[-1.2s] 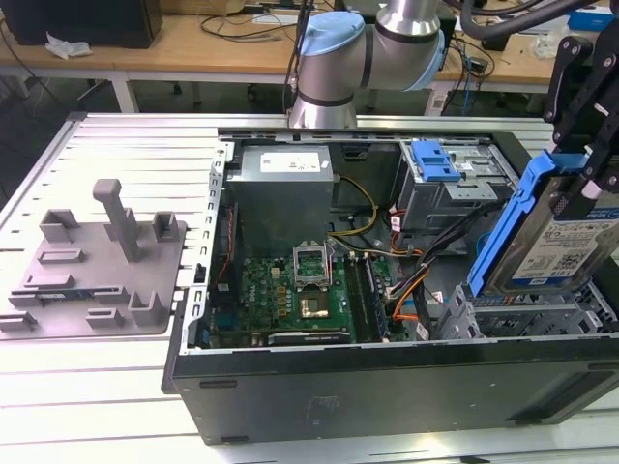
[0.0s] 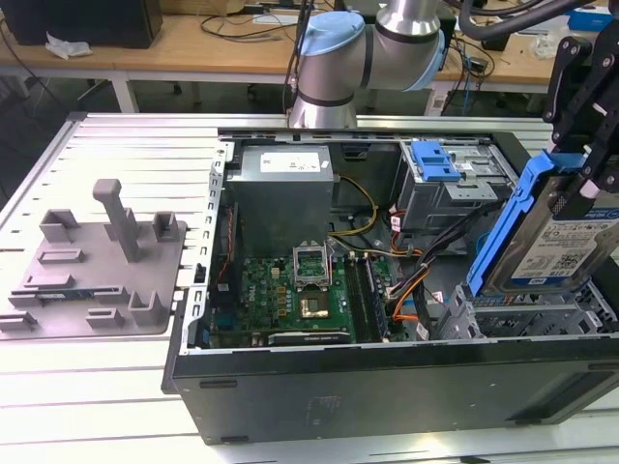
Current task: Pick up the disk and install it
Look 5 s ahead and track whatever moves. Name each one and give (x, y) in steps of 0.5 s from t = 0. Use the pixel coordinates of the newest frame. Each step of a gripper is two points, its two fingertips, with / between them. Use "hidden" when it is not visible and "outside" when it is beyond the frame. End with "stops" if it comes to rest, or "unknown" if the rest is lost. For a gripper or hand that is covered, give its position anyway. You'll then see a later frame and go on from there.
hard disk in blue caddy: (558, 228) (556, 230) (554, 231) (553, 233) (551, 237) (548, 242) (544, 251) (540, 257) (538, 262) (531, 273) (509, 308)
gripper: (549, 183)/(567, 207) (548, 182)/(566, 205) (547, 183)/(565, 207) (544, 189)/(561, 213) (540, 195)/(557, 219) (538, 201)/(554, 224) (533, 208)/(549, 232) (530, 215)/(545, 238) (527, 220)/(542, 244) (525, 223)/(540, 247) (522, 217)/(544, 253)

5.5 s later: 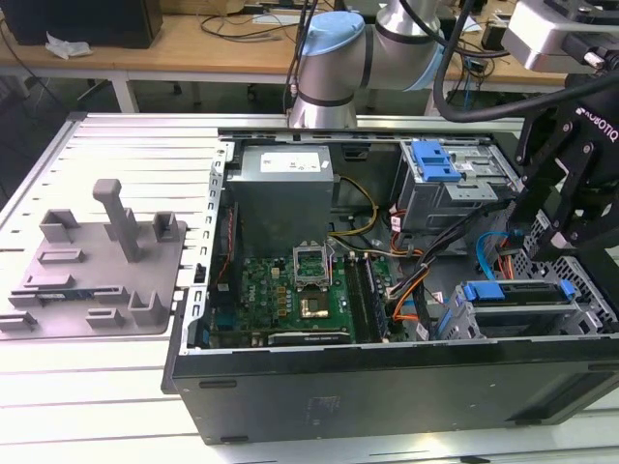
gripper: (521, 217)/(543, 253) (521, 217)/(543, 253) (520, 217)/(542, 253) (520, 217)/(543, 250) (512, 202)/(534, 232) (518, 182)/(539, 208) (547, 185)/(571, 211) (555, 188)/(578, 212) (563, 191)/(587, 215) (554, 188)/(578, 209) (544, 179)/(556, 190)

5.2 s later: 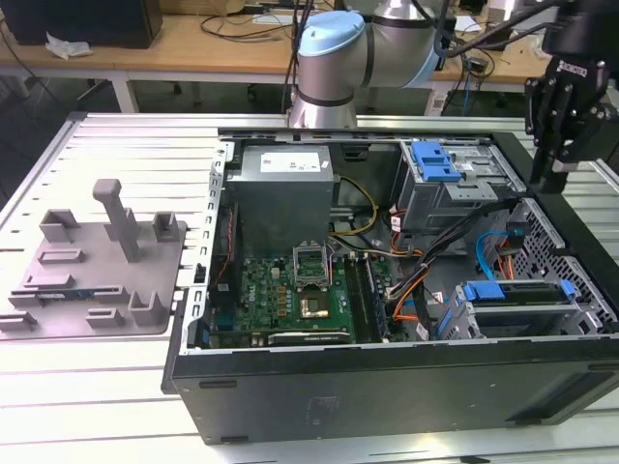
gripper: (541, 178)/(551, 186) (542, 182)/(552, 190) (535, 184)/(553, 196) (532, 189)/(548, 201) (532, 194)/(548, 206) (533, 201)/(549, 212) (527, 207)/(539, 218) (525, 206)/(537, 216) (520, 208)/(532, 217) (517, 215)/(528, 225) (516, 216)/(526, 225)

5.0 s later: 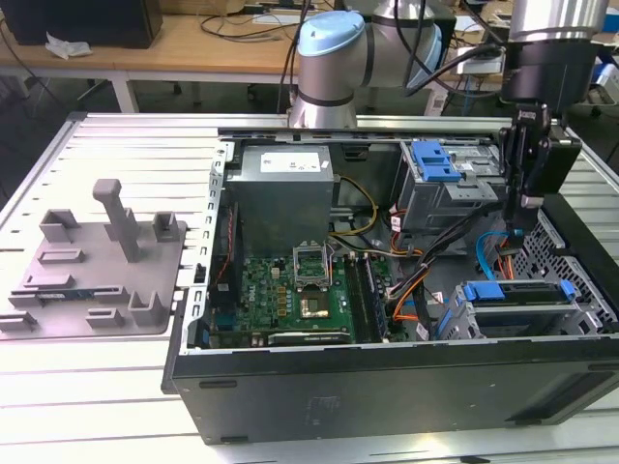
black power connector with orange wires: (517, 228) (517, 228) (517, 228) (517, 228) (517, 228) (519, 228) (521, 229) (526, 233) (529, 237) (527, 241) (527, 246)
gripper: (516, 216)/(526, 225) (518, 217)/(526, 224) (516, 218)/(524, 225) (516, 218)/(524, 225) (516, 220)/(524, 226) (520, 224)/(522, 226) (522, 224)/(525, 225) (529, 222)/(531, 224) (538, 231)/(541, 233) (538, 235)/(541, 238) (530, 232)/(532, 236)

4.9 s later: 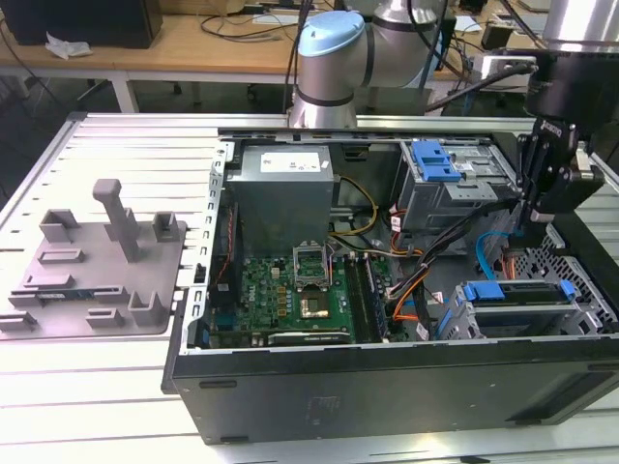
black power connector with orange wires: (526, 245) (529, 249) (532, 252) (536, 254) (538, 257) (540, 259) (540, 262) (540, 265) (540, 267) (541, 270) (543, 273)
gripper: (531, 232)/(533, 235) (534, 238)/(537, 242) (540, 242)/(542, 245) (542, 243)/(545, 247) (546, 246)/(549, 250) (548, 249)/(551, 252) (551, 257)/(554, 261) (544, 256)/(547, 260) (543, 256)/(546, 261) (546, 261)/(549, 266) (547, 263)/(550, 268)

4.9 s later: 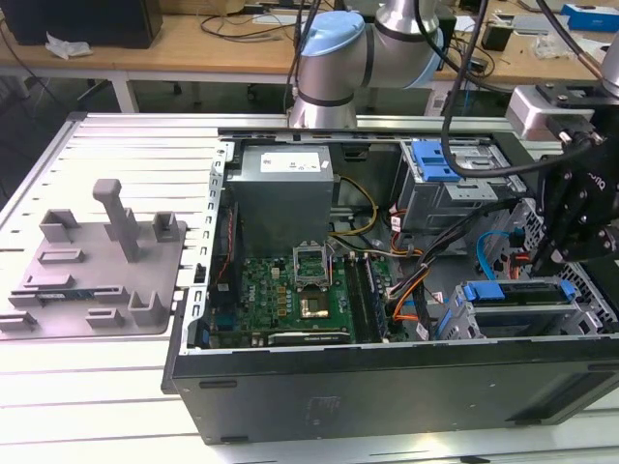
black power connector with orange wires: (543, 273) (545, 275) (545, 276) (545, 276) (544, 278) (544, 279) (543, 281) stops
gripper: (547, 262)/(549, 267) (549, 266)/(552, 271) (549, 266)/(552, 271) (549, 266)/(552, 271) (547, 267)/(550, 273) (546, 269)/(549, 274) (546, 270)/(549, 275) (546, 272)/(548, 277) stops

